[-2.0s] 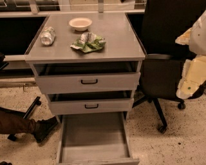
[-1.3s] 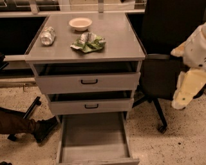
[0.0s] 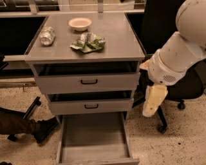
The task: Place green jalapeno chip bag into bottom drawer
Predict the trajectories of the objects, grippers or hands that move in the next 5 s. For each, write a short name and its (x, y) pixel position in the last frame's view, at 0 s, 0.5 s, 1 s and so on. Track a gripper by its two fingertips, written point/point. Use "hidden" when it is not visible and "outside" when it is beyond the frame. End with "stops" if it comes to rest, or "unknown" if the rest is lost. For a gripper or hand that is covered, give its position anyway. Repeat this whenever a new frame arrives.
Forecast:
robot gripper with yellow fingers: (147, 115)/(141, 67) (131, 102)/(126, 53) (128, 99)/(123, 52) (117, 86)/(110, 41) (109, 77)/(101, 34) (96, 70)/(89, 31) (83, 60)/(77, 27) (83, 60)/(77, 27) (84, 58)/(80, 28) (86, 58)/(84, 29) (88, 58)/(86, 32)

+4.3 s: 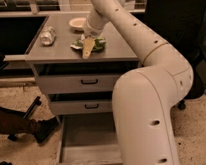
green jalapeno chip bag: (88, 43) (88, 43) (88, 44) (88, 45) (87, 48) (90, 44) (93, 43) (95, 42) (102, 55) (111, 74) (115, 85)
robot gripper with yellow fingers: (85, 58)/(83, 29) (87, 58)/(85, 31) (89, 59)/(87, 34) (90, 59)/(88, 37) (89, 57)/(88, 40) (91, 51)/(91, 42) (94, 48)/(93, 42) (96, 46)/(95, 41) (103, 58)/(102, 54) (112, 77)/(111, 73) (116, 88)/(115, 83)

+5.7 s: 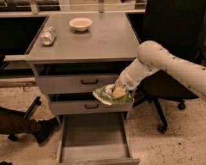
green jalapeno chip bag: (113, 95) (106, 116) (101, 127) (98, 126) (89, 122) (90, 122) (91, 123) (91, 124) (93, 130) (96, 131) (98, 133)
robot gripper with yellow fingers: (114, 98)/(113, 93) (107, 118)/(106, 114) (103, 128)/(102, 124) (100, 127)/(99, 123) (91, 123)/(91, 119) (92, 124)/(91, 121) (92, 125)/(92, 122) (92, 126)/(93, 123) (94, 131)/(94, 128) (96, 132)/(97, 130) (99, 134)/(99, 131)

